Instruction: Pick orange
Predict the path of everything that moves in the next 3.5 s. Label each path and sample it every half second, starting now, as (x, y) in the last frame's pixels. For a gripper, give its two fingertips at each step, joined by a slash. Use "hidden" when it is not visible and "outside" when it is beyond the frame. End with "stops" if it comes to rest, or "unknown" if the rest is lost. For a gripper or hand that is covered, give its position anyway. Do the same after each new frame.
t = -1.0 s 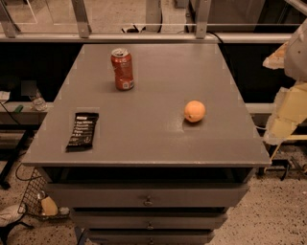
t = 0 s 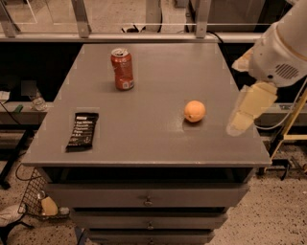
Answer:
orange: (195, 111) (195, 111) (195, 111) (195, 111) (195, 111) (197, 107) (199, 100) (200, 90)
robot gripper: (233, 133)/(234, 66) (204, 133)/(207, 75) (187, 136)/(190, 86) (187, 134)/(192, 91) (188, 131)/(193, 95) (191, 121)/(194, 98) (193, 112)/(195, 92) (194, 104)/(196, 82)

